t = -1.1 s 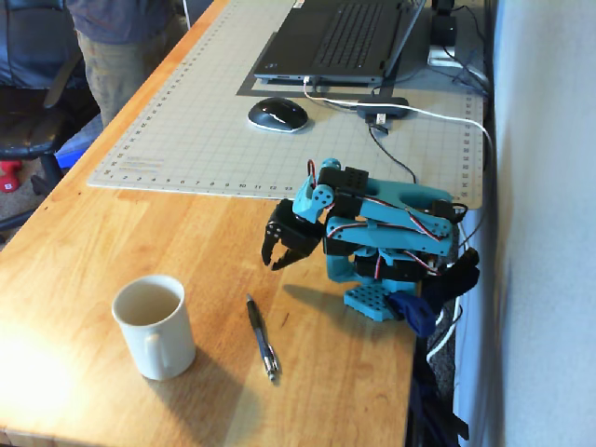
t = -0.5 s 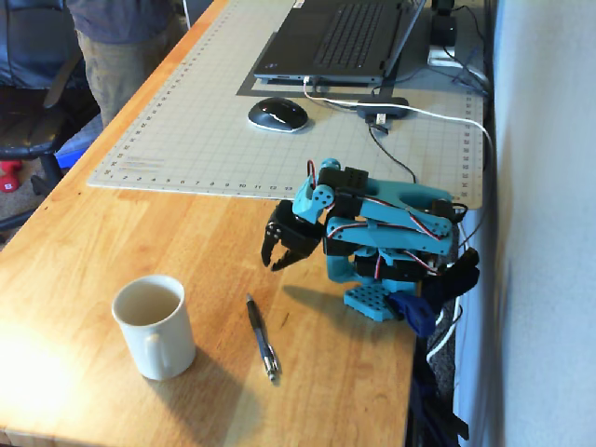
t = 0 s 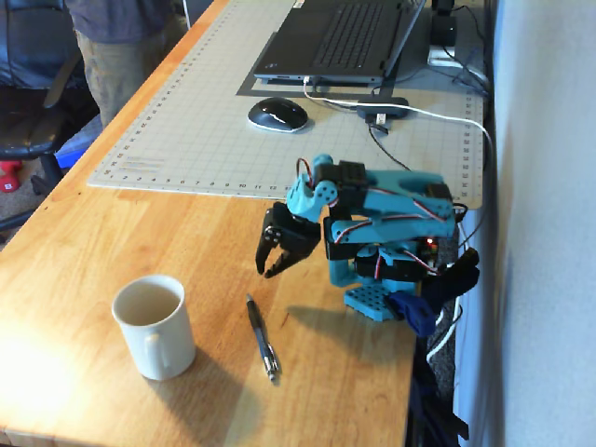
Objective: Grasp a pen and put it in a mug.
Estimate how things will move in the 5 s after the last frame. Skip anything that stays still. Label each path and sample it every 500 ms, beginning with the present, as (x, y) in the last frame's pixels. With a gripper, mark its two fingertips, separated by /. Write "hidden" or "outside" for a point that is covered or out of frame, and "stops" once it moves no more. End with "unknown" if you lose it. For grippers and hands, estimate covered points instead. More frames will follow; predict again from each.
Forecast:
black and blue pen: (262, 338) (262, 338) (262, 338) (262, 338) (262, 338) (270, 335) (277, 327) (254, 302) (231, 277) (195, 268) (160, 258)
gripper: (264, 277)/(261, 276) (264, 273)/(242, 273) (283, 282)/(246, 298) (273, 313)/(234, 325) (285, 318)/(247, 333) (284, 320)/(255, 332) (286, 320)/(278, 323) (272, 316)/(264, 318) (233, 279)/(225, 277) (211, 254)/(208, 256) (162, 230)/(163, 235)

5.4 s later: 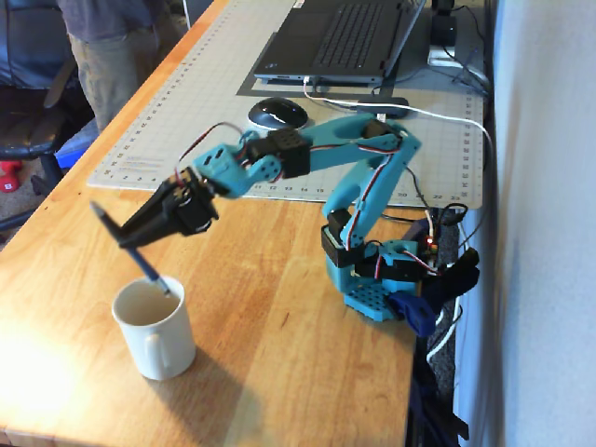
black and blue pen: (131, 250) (128, 259) (128, 275) (141, 308) (138, 313) stops
gripper: (114, 239)/(115, 244) (110, 264)/(112, 269) (109, 257)/(110, 264) (107, 225)/(103, 234) (132, 156)/(122, 145) (190, 204)/(181, 194) (210, 227)/(207, 224) (238, 255)/(234, 252) (262, 270)/(258, 268) stops

